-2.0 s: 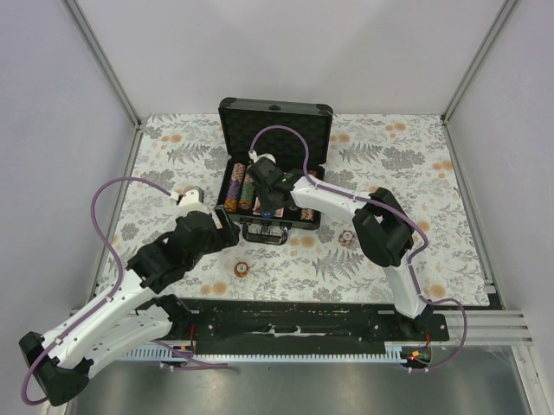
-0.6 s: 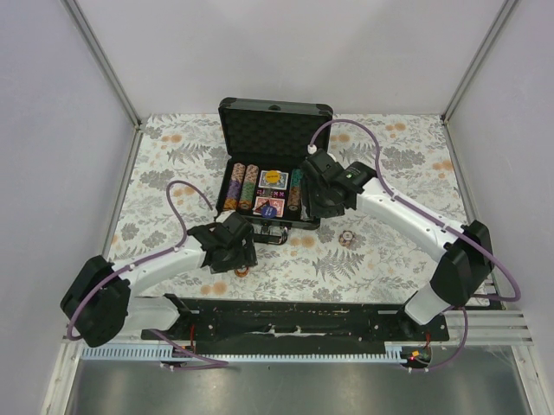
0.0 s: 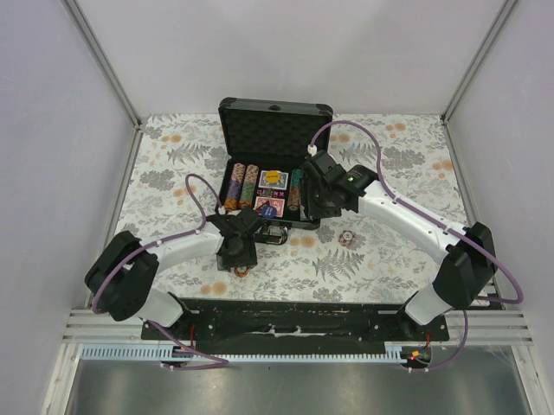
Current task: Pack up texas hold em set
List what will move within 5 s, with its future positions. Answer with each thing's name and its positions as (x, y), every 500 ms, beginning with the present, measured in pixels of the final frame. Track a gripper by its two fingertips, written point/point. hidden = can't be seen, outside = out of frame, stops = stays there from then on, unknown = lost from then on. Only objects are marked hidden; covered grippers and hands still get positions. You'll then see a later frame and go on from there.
orange poker chip: (241, 268) (243, 269) (246, 269) (245, 268) (252, 247) (270, 216) hidden hidden hidden hidden (261, 201)
robot's left gripper: (231, 269)/(250, 267) (236, 271)/(255, 269) (240, 273)/(253, 271) (238, 272)/(251, 270) (242, 253)/(255, 249) (264, 212)/(277, 205) (267, 208)/(278, 198) (263, 205)/(273, 194) (265, 204)/(274, 193) (265, 204)/(273, 192) (259, 207)/(275, 183)
robot's right gripper: (303, 217)/(320, 215) (305, 216)/(322, 215) (307, 219)/(324, 218) (308, 221)/(324, 220) (297, 231)/(313, 229) (274, 227)/(292, 221) (273, 206)/(289, 203) (266, 201)/(280, 198) (266, 200)/(272, 199) (266, 199)/(268, 199) (264, 198)/(265, 198)

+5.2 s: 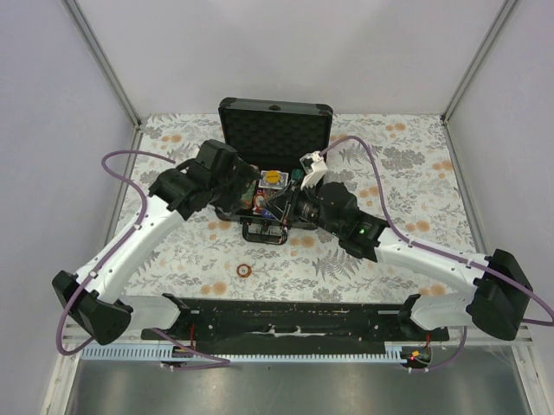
orange poker chip: (261, 201) (253, 201) (247, 203) (243, 204) (243, 205) hidden hidden (244, 207) stops
robot's left gripper: (244, 201)/(260, 176) (185, 211)/(206, 190) (181, 233)/(204, 216) (180, 233)/(204, 217) (179, 235)/(203, 219) (178, 237)/(202, 221) (180, 237)/(203, 221) (199, 255)/(223, 242) (224, 263)/(249, 257) (230, 270)/(253, 267) (232, 271)/(250, 268)
robot's right gripper: (263, 203)/(264, 203) (253, 190)/(254, 189) (250, 204)/(250, 203) (243, 206)/(244, 205) (246, 205)/(247, 204) (244, 209)/(248, 203) (247, 200)/(253, 193) (258, 192)/(269, 184) (285, 215)/(299, 209) stops

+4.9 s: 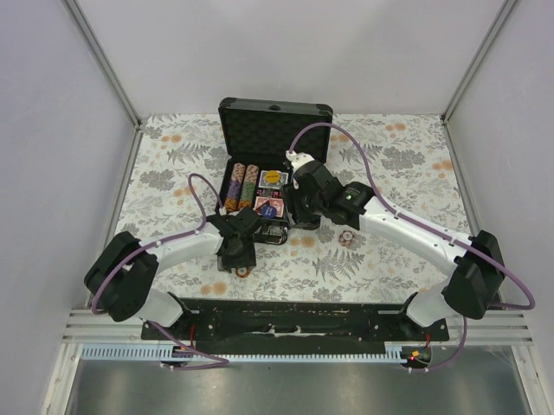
orange poker chip: (243, 270) (244, 270) (247, 270) (248, 263) (250, 236) hidden hidden hidden hidden (252, 190) (242, 199)
robot's left gripper: (232, 270)/(250, 268) (237, 273)/(253, 272) (240, 273)/(252, 272) (240, 266)/(252, 265) (245, 245)/(257, 242) (248, 206)/(259, 199) (252, 201)/(262, 192) (254, 197)/(262, 186) (255, 196)/(262, 184) (240, 197)/(252, 176) (190, 213)/(206, 194)
robot's right gripper: (286, 216)/(301, 210) (286, 217)/(301, 211) (285, 217)/(301, 211) (287, 216)/(302, 211) (289, 229)/(305, 223) (268, 221)/(286, 212) (253, 201)/(267, 196) (253, 193)/(259, 191) (256, 189)/(256, 189) (256, 191)/(256, 191) (245, 205)/(245, 205)

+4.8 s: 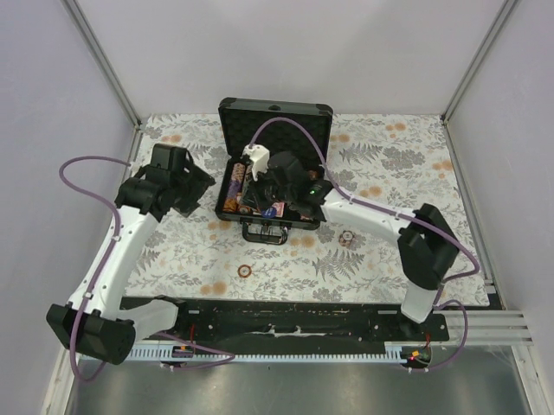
robot's left gripper: (199, 202)/(213, 182) (186, 235)/(204, 218) (180, 236)/(199, 219) (179, 236)/(198, 220) (179, 237)/(197, 220) (190, 245)/(210, 231) (222, 263)/(244, 257) (232, 271)/(254, 269) (233, 271)/(251, 270) (239, 271)/(251, 270) (238, 269)/(250, 268)
robot's right gripper: (243, 200)/(243, 200) (248, 210)/(248, 210) (246, 208)/(246, 208) (244, 211)/(247, 206) (246, 206)/(250, 200) (240, 194)/(250, 185) (275, 214)/(287, 206) (284, 216)/(298, 210) stops

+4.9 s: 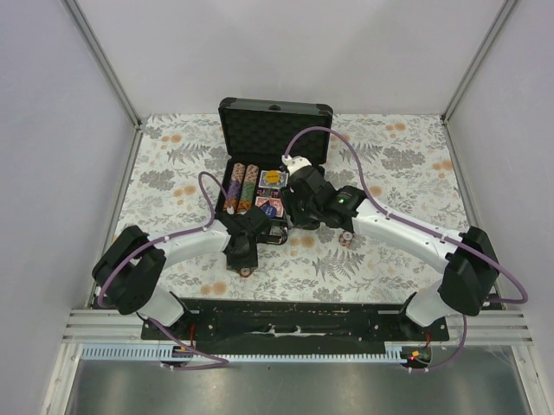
orange poker chip: (245, 271) (246, 259) (248, 238) (255, 213) (261, 200) (263, 195) (264, 195) (260, 196) (251, 200) (242, 203) hidden
robot's left gripper: (239, 270)/(251, 269) (238, 257)/(251, 256) (240, 239)/(253, 235) (248, 211)/(260, 206) (257, 204)/(267, 197) (262, 198)/(271, 190) (264, 197)/(273, 189) (228, 200)/(243, 182) (196, 223)/(214, 207) (194, 236)/(212, 221) (194, 238)/(211, 223)
robot's right gripper: (286, 216)/(300, 211) (288, 219)/(302, 214) (287, 227)/(299, 223) (272, 224)/(289, 217) (262, 207)/(279, 201) (263, 197)/(274, 194) (268, 194)/(268, 194) (264, 197)/(264, 197) (244, 204)/(244, 204) (246, 209)/(246, 209) (243, 211)/(244, 209)

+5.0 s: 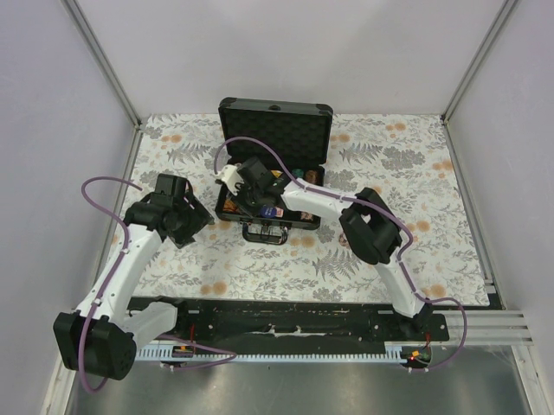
robot's left gripper: (194, 238)/(211, 223) (193, 238)/(211, 222) (209, 229)/(222, 218) (231, 206)/(233, 205) (237, 209)/(238, 209) (237, 206)/(238, 205) (239, 201)/(240, 200) (241, 204)/(241, 204) (238, 189)/(246, 185) (231, 191)/(245, 183) (225, 200)/(243, 190)
robot's right gripper: (243, 211)/(245, 209) (245, 200)/(252, 192) (285, 201)/(297, 195) (336, 213)/(347, 213) (345, 217)/(356, 218) (347, 217)/(358, 217) (347, 219)/(358, 220) (348, 220)/(359, 221) (346, 223)/(366, 226) (340, 232)/(365, 236) (337, 238)/(358, 242)

